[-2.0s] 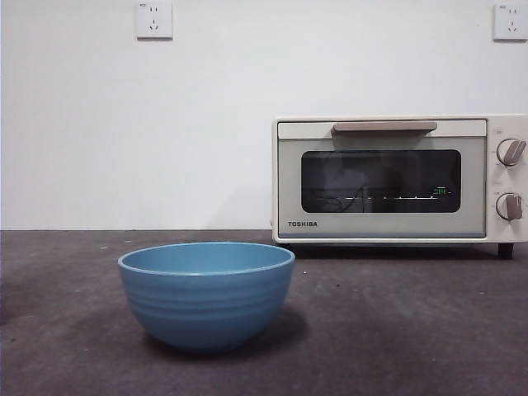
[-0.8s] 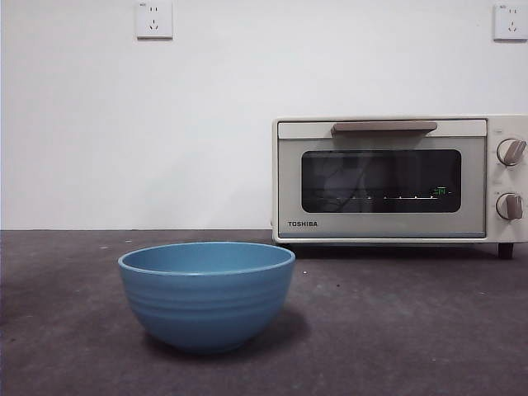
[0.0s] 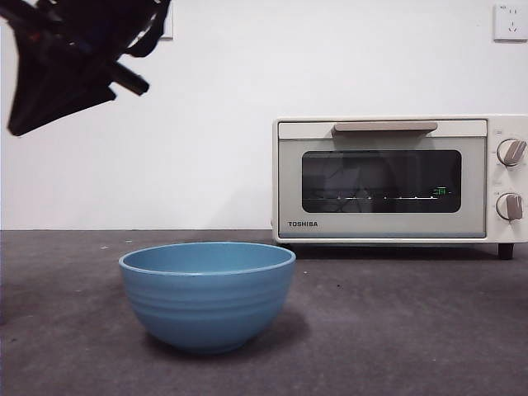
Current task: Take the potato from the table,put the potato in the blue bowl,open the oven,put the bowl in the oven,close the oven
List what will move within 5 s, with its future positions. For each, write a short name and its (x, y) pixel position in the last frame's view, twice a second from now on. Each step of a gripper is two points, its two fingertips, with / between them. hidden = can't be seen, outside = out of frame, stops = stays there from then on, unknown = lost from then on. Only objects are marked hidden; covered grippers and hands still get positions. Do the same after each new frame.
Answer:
orange-brown potato: hidden hidden hidden hidden hidden (139, 0) (224, 16) (207, 187) (204, 203) (220, 279) (217, 280)
right gripper: (9, 128)/(16, 135) (0, 134)/(28, 160) (0, 215)/(21, 246) (0, 253)/(0, 278) (0, 276)/(0, 299) outside (200, 12)/(251, 44) (179, 197)/(249, 198) (167, 199)/(244, 205) (189, 171)/(275, 200) (384, 32)/(426, 51)

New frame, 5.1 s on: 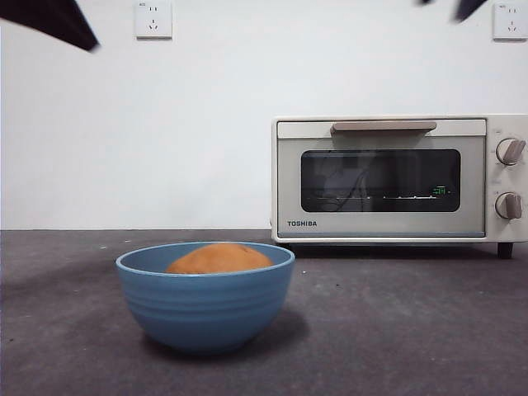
oven door with glass window: (381, 179) (381, 179) (381, 179) (381, 179) (381, 179) (381, 179) (383, 179) (388, 181) (395, 193) (401, 222) (404, 246)
left gripper: (92, 50)/(97, 45) (221, 57)/(226, 54) (314, 53)/(317, 50) (367, 75)/(371, 72) (377, 95)/(381, 92) (370, 122)/(374, 120) (368, 124)/(372, 122) (383, 136)/(388, 133) (406, 171)/(412, 168) (413, 214)/(419, 211) (399, 185)/(406, 182)

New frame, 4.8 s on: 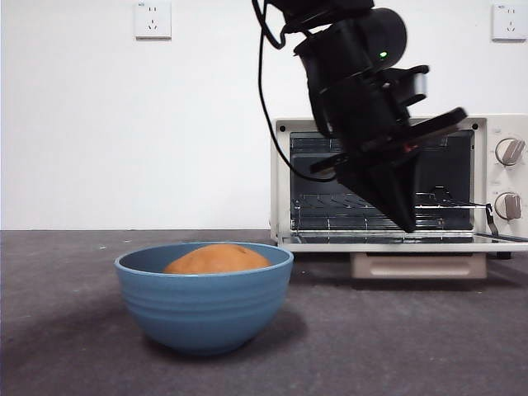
orange-brown potato: (217, 280) (217, 280) (217, 280) (217, 280) (217, 280) (217, 280) (217, 280) (217, 280) (217, 280) (214, 281) (254, 186)
blue bowl: (205, 297) (205, 297) (205, 297) (205, 297) (205, 297) (205, 297) (205, 297) (205, 297) (205, 297) (204, 296) (262, 208)
left gripper: (408, 232)/(414, 229) (387, 127)/(395, 125) (356, 17)/(365, 14) outside outside outside outside outside outside outside outside
right gripper: outside outside outside outside outside outside outside (266, 138)/(281, 141) (234, 220)/(299, 225) (258, 263)/(275, 260) (324, 190)/(331, 190)

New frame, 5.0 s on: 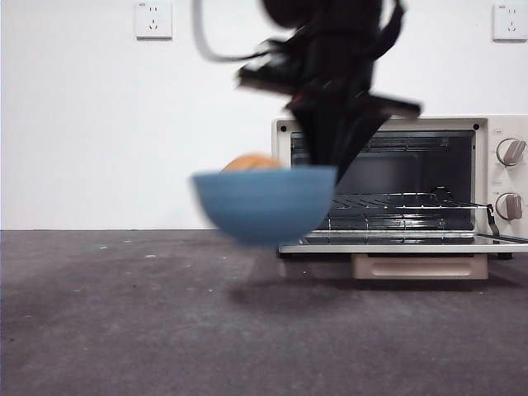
orange-brown potato: (256, 181) (354, 163) (389, 149) hidden (380, 172) hidden hidden hidden hidden hidden hidden
blue bowl: (264, 205) (355, 181) (387, 162) (383, 171) (382, 178) stops
left gripper: outside outside outside outside outside outside outside (212, 56)/(219, 49) (264, 163)/(268, 158) (266, 231)/(269, 226) (262, 246)/(266, 242)
right gripper: (327, 186)/(333, 186) (407, 170)/(412, 172) (432, 155)/(436, 160) (424, 165)/(429, 170) (421, 173)/(426, 177) (409, 171)/(436, 175) (409, 96)/(441, 103) outside outside outside outside

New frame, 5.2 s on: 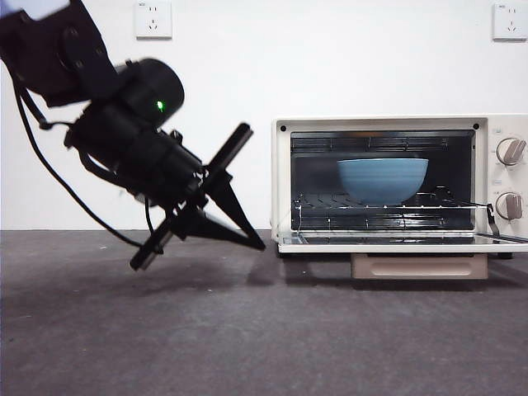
blue bowl: (383, 181) (383, 180) (379, 169) (372, 169) (368, 173) stops
oven door with glass window: (404, 246) (404, 244) (401, 207) (391, 181) (382, 179) stops
left gripper: (262, 250)/(265, 246) (286, 267)/(289, 263) (299, 225)/(302, 221) (318, 156)/(320, 153) (289, 139)/(292, 136) (289, 111)/(291, 107) outside outside outside outside outside

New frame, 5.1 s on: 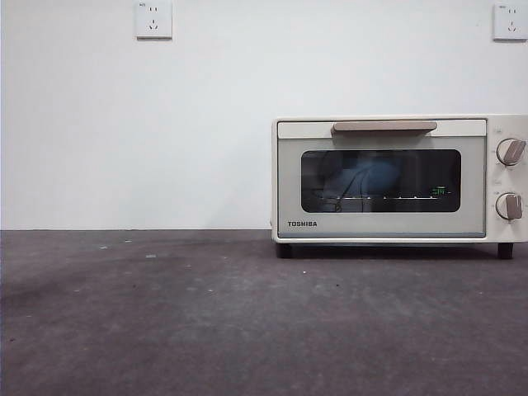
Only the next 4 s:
right gripper: outside (521, 35)/(526, 35) (471, 65)/(475, 66) (440, 36)/(444, 37) (437, 34)/(441, 35) outside outside outside outside

